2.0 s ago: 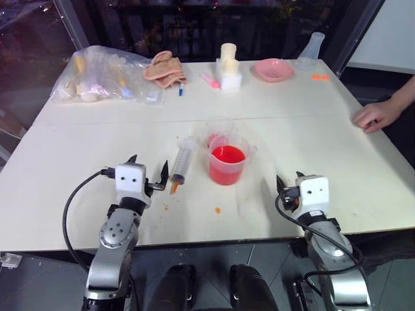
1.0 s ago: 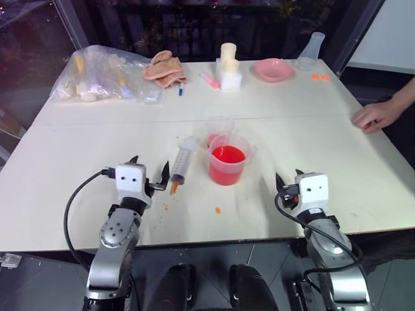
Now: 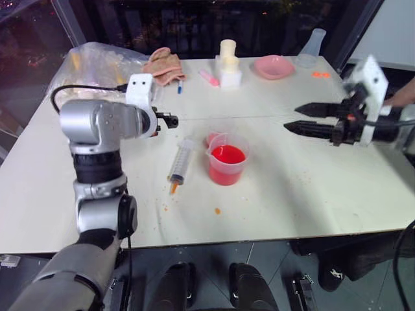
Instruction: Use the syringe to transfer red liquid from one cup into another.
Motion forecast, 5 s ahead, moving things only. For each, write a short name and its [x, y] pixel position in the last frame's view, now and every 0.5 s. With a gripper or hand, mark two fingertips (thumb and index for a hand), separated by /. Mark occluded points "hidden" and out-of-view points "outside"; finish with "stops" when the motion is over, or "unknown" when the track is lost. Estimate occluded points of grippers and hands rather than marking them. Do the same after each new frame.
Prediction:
clear syringe with orange tip: [182, 163] [182, 163] [182, 163] [182, 163] [189, 130] [205, 49] [237, 32] [241, 78] [244, 124] [242, 124] [241, 124]
left gripper: [139, 118]/[174, 122] [152, 137]/[184, 143] [168, 143]/[200, 148] [171, 153]/[203, 158] [184, 123]/[203, 126] [202, 35]/[224, 36] [230, 19]/[252, 21] [235, 67]/[255, 74] [241, 115]/[257, 128] [238, 117]/[255, 130] [237, 117]/[254, 130]
right gripper: [283, 125]/[294, 110] [274, 130]/[279, 110] [272, 130]/[276, 110] [271, 130]/[276, 110] [273, 127]/[279, 108] [275, 123]/[283, 104] [272, 118]/[282, 100] [266, 109]/[278, 95] [260, 100]/[274, 89] [251, 99]/[262, 90] [246, 95]/[254, 88]
human hand: [364, 129]/[356, 123] [372, 132]/[364, 124] [374, 132]/[365, 124] [373, 131]/[365, 124] [372, 131]/[364, 124] outside outside outside outside outside outside

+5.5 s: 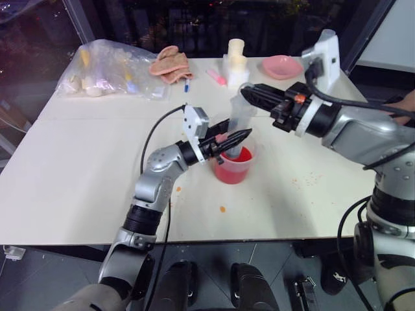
clear syringe with orange tip: [239, 123] [241, 122] [242, 121] [242, 120] [243, 106] [244, 49] [235, 60] [236, 80] [232, 83] [229, 85] [230, 87]
left gripper: [235, 117]/[252, 130] [237, 119]/[254, 131] [238, 120]/[255, 132] [238, 120]/[254, 131] [238, 107]/[256, 118] [240, 49]/[262, 54] [230, 62]/[250, 69] [230, 80]/[248, 88] [226, 84]/[244, 91] stops
right gripper: [241, 91]/[246, 86] [243, 90]/[247, 85] [244, 88]/[250, 83] [245, 85]/[256, 78] [251, 79]/[268, 69] [268, 75]/[284, 67] [260, 64]/[278, 55] [243, 52]/[257, 44] [238, 49]/[246, 45] [233, 49]/[239, 45] [232, 55]/[237, 51]

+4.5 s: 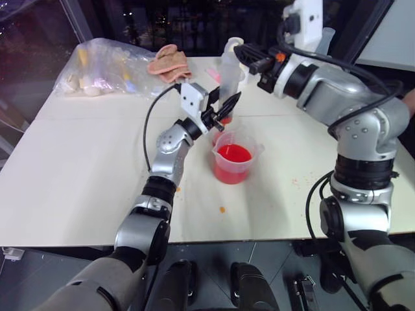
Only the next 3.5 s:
clear syringe with orange tip: [229, 85] [230, 87] [228, 91] [224, 91] [213, 81] [195, 60] [177, 120] [172, 150]
left gripper: [224, 85]/[242, 92] [226, 86]/[244, 93] [224, 88]/[242, 95] [220, 88]/[237, 95] [207, 78]/[225, 83] [186, 56]/[205, 59] [170, 117]/[185, 119] [165, 149]/[182, 152]
right gripper: [233, 49]/[239, 45] [232, 55]/[237, 51] [230, 63]/[235, 60] [223, 70]/[232, 65] [227, 83]/[242, 75] [258, 102]/[272, 94] [261, 148]/[268, 130] [262, 155]/[268, 137]

